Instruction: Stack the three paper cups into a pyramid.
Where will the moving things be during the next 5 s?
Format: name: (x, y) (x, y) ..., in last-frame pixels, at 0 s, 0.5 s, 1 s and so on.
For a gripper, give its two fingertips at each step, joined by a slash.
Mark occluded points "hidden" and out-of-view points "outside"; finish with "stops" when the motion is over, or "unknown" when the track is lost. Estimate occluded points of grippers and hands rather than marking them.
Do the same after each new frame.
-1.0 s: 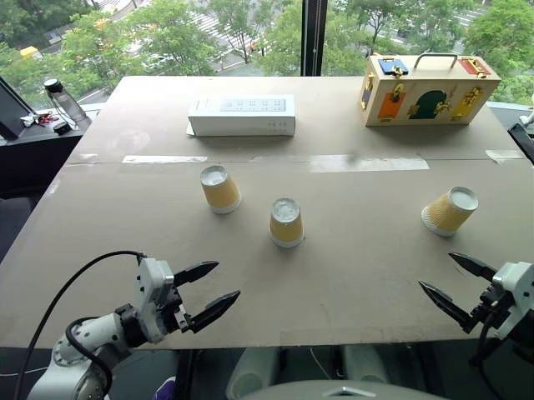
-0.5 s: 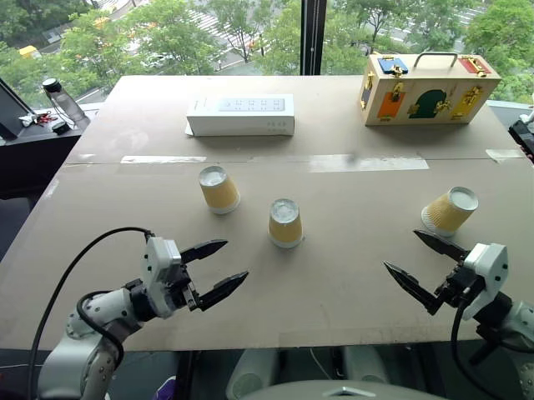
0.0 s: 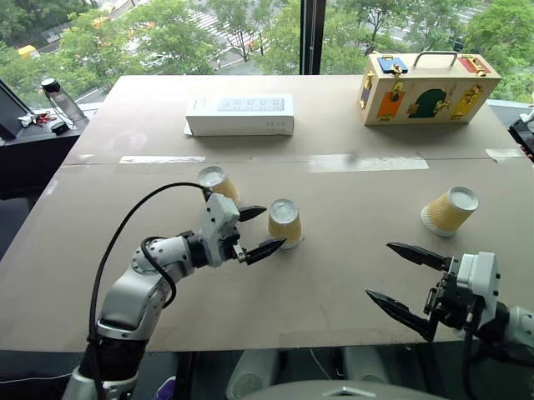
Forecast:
yellow paper cup: (285, 223) (291, 221) (311, 189) (305, 195) (291, 195) (289, 195) (286, 195) stops
yellow paper cup: (449, 212) (449, 212) (446, 211) (446, 211) (448, 211) (446, 210) (424, 205) (395, 198) (319, 208) (320, 199) (320, 200)
yellow paper cup: (219, 190) (219, 190) (216, 191) (216, 191) (219, 190) (216, 191) (213, 191) stops
left gripper: (267, 208)/(287, 238) (287, 200)/(303, 220) (306, 171)/(323, 188) (300, 174)/(318, 191) (285, 173)/(310, 196) (262, 191)/(280, 217) (265, 210)/(281, 243) (263, 217)/(280, 255) (207, 236)/(224, 268) (199, 246)/(214, 280) (191, 236)/(211, 263)
right gripper: (386, 244)/(365, 290) (405, 248)/(377, 290) (415, 242)/(380, 280) (418, 247)/(381, 281) (416, 242)/(380, 277) (469, 199)/(421, 213) (448, 185)/(410, 198) (413, 175)/(385, 193) (327, 184)/(309, 208) (326, 177)/(309, 199) (332, 179)/(314, 206)

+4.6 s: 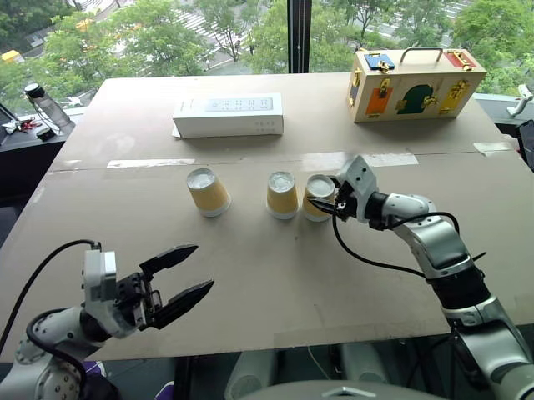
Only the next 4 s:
yellow paper cup: (209, 193) (210, 192) (212, 191) (213, 191) (220, 181) (254, 149) (310, 158) (311, 164) (311, 166)
left gripper: (199, 246)/(214, 280) (189, 233)/(211, 259) (180, 220)/(207, 238) (192, 186)/(217, 203) (206, 163)/(230, 178) (241, 130)/(261, 146) (300, 134)/(318, 156) (303, 140)/(320, 162) (304, 142)/(320, 166)
right gripper: (325, 177)/(307, 198) (333, 180)/(315, 208) (342, 183)/(324, 217) (377, 192)/(358, 240) (384, 195)/(362, 248) (400, 195)/(372, 245) (427, 211)/(394, 254) (441, 217)/(405, 258) (446, 219)/(409, 259)

